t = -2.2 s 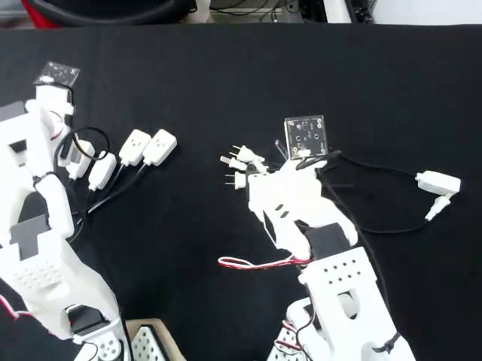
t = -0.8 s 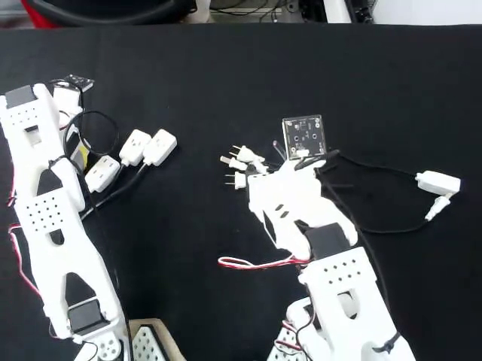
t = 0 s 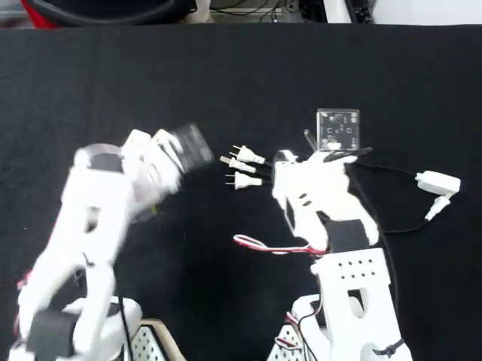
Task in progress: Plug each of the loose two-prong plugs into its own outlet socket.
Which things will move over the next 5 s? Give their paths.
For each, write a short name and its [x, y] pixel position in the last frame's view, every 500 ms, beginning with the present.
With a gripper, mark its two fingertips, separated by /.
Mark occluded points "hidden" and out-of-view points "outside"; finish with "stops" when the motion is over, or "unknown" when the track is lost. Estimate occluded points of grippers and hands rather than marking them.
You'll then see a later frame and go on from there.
white outlet socket with black cord: hidden [167, 247] [179, 244] [190, 247] [192, 249] [192, 249] [192, 249] [192, 249] [192, 249] [198, 250] [223, 251]
white two-prong plug with black cord: [288, 159] [307, 153] [307, 153] [300, 158] [290, 166] hidden hidden hidden hidden hidden hidden
left gripper: [154, 214]/[139, 202] [176, 257]/[169, 238] [178, 262]/[170, 238] [171, 270]/[161, 244] [154, 263]/[143, 248] [128, 259]/[117, 253] stops
right gripper: [279, 159]/[294, 156] [296, 153]/[311, 152] [296, 153]/[311, 152] [290, 158]/[305, 156] [281, 167]/[295, 163] [219, 226]/[229, 217] [206, 239]/[215, 229] [203, 244]/[212, 234] [204, 247]/[212, 236] [209, 251]/[217, 239] [234, 252]/[242, 240]

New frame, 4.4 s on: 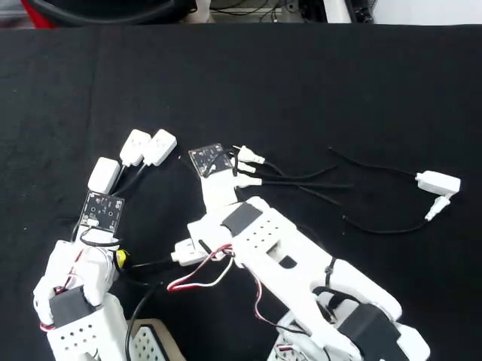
white outlet socket with black cord: [193, 250] [218, 251] [279, 246] [388, 236] [451, 237] [450, 244] stops
white two-prong plug with black cord: [238, 164] [238, 164] [238, 164] [238, 164] [238, 164] [238, 164] [238, 164] [238, 164] [237, 163] [234, 156] [232, 151]
white two-prong plug with black cord: [249, 155] hidden hidden [249, 155] [249, 155] [249, 155] [249, 155] [249, 155] [249, 153] [251, 142] [253, 134]
right gripper: [204, 250]/[212, 238] [229, 252]/[237, 240] [291, 249]/[297, 237] [403, 245]/[408, 231] [466, 248]/[473, 232] [445, 248]/[456, 227] [349, 218]/[359, 197] [269, 182]/[276, 161] [242, 186]/[249, 164] [242, 181]/[249, 160] [241, 181]/[250, 163]

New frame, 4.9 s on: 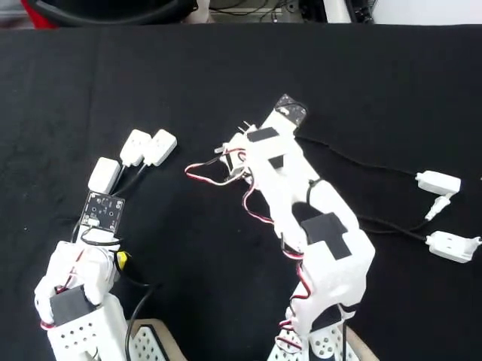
white two-prong plug with black cord: [242, 174] [247, 196] [252, 217] [254, 222] [249, 215] [235, 199] [221, 183] [208, 191] [195, 215] [197, 220] [243, 189]
left gripper: [127, 256]/[118, 252] [127, 256]/[118, 252] [127, 256]/[118, 252] [127, 256]/[118, 252] [134, 248]/[124, 243] [151, 226]/[138, 221] [169, 205]/[152, 200] [178, 197]/[162, 193] [182, 199]/[168, 196] [179, 200]/[166, 197] [113, 188]/[98, 186]
right gripper: [241, 177]/[249, 157] [243, 197]/[254, 184] [246, 216]/[259, 211] [247, 220]/[261, 217] [242, 214]/[256, 210] [227, 198]/[243, 195] [212, 182]/[229, 180] [198, 192]/[213, 186] [184, 217]/[196, 207] [183, 223]/[195, 212] [233, 188]/[246, 183]

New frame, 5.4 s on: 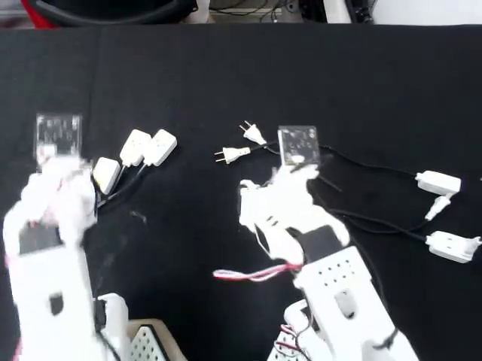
white outlet socket with black cord: [103, 177] [103, 177] [103, 176] [103, 176] [102, 175] [93, 168] [84, 162] [146, 200] [193, 232] [198, 239] [198, 239]
left gripper: [96, 184]/[75, 179] [136, 204]/[87, 194] [129, 198]/[89, 187] [122, 193]/[90, 181] [116, 187]/[92, 174] [105, 179]/[84, 166] [95, 171]/[76, 159] [157, 211]/[143, 193] [200, 250]/[191, 224] [199, 264]/[189, 233] [186, 264]/[166, 242]
right gripper: [242, 189]/[256, 183] [241, 193]/[255, 187] [244, 191]/[257, 186] [246, 190]/[260, 184] [249, 188]/[262, 182] [249, 187]/[262, 180] [249, 185]/[263, 179] [278, 180]/[291, 175] [302, 174]/[315, 170] [302, 177]/[315, 172] [261, 200]/[274, 194]

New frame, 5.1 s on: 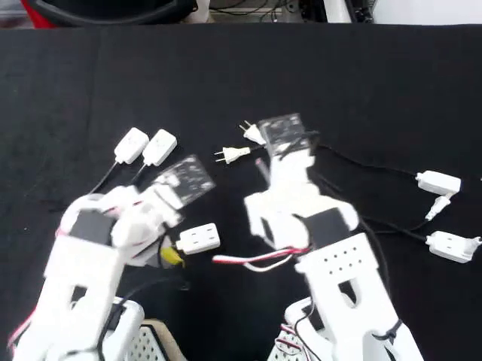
white outlet socket with black cord: [198, 239] [198, 239] [198, 239] [198, 239] [198, 239] [198, 240] [200, 241] [202, 251] [209, 256] [284, 237] hidden
left gripper: [183, 264]/[160, 244] [155, 256]/[135, 245] [132, 250]/[114, 247] stops
right gripper: [252, 206]/[264, 199] [227, 225]/[238, 216] [207, 241]/[216, 229] [210, 233]/[219, 222] [209, 233]/[218, 223] [209, 237]/[218, 226] [211, 241]/[220, 229] [212, 251]/[221, 239] [219, 256]/[227, 244] [298, 242]/[303, 229] [369, 251]/[374, 236]

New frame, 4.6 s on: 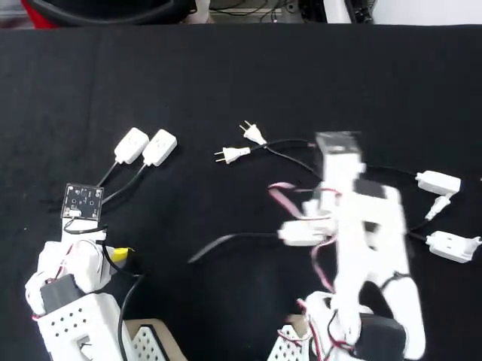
white outlet socket with black cord: [303, 232] hidden hidden hidden hidden [458, 270] stops
white two-prong plug with black cord: [233, 154] [233, 154] [233, 154] [233, 154] [233, 154] [233, 154] [233, 154] [232, 154] [232, 156] [230, 166] [224, 171]
left gripper: [132, 250]/[114, 247] [132, 250]/[114, 247] [132, 250]/[114, 247] [132, 251]/[115, 248] [132, 251]/[115, 248] [133, 251]/[115, 248] [133, 251]/[115, 248] [133, 251]/[115, 248] [133, 251]/[115, 248] [133, 251]/[115, 248] [142, 248]/[121, 243]
right gripper: [317, 238]/[322, 225] [381, 254]/[387, 239] [446, 270]/[453, 254] [428, 250]/[435, 231] [354, 205]/[362, 183] [291, 168]/[299, 145] [267, 165]/[275, 142] [242, 162]/[252, 140] [223, 162]/[233, 142] [224, 170]/[236, 159] [219, 174]/[233, 168]

